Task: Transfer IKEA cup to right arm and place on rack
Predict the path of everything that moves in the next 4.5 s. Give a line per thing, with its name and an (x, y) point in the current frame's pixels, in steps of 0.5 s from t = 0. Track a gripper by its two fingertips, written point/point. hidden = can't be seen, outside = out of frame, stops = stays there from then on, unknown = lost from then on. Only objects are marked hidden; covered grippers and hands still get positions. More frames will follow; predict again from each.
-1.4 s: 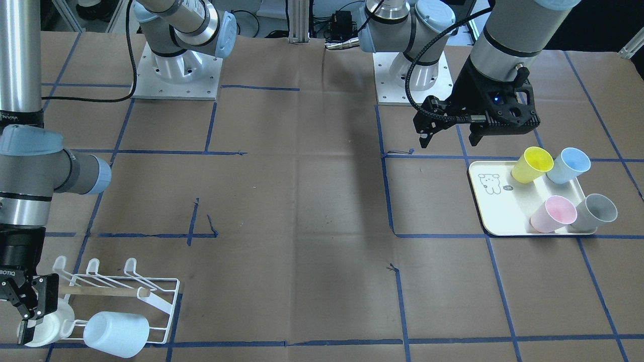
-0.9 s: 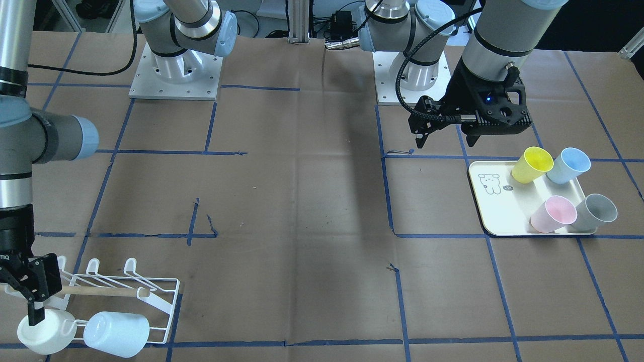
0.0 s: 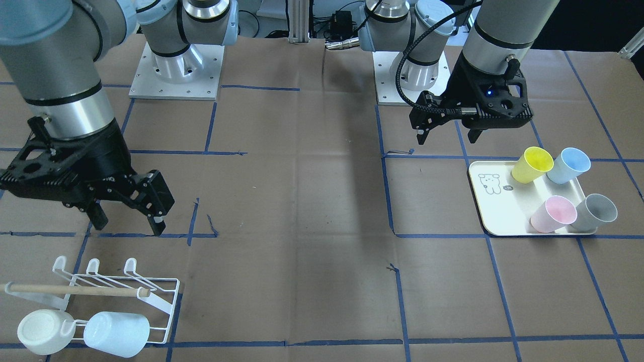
robot's right gripper: (157, 235)/(104, 230) (182, 184)/(132, 178) (209, 143)/(162, 136) (222, 129)/(178, 122) (220, 108)/(176, 102) (216, 100)/(171, 95) (215, 107)/(169, 101) (216, 118)/(169, 115) stops

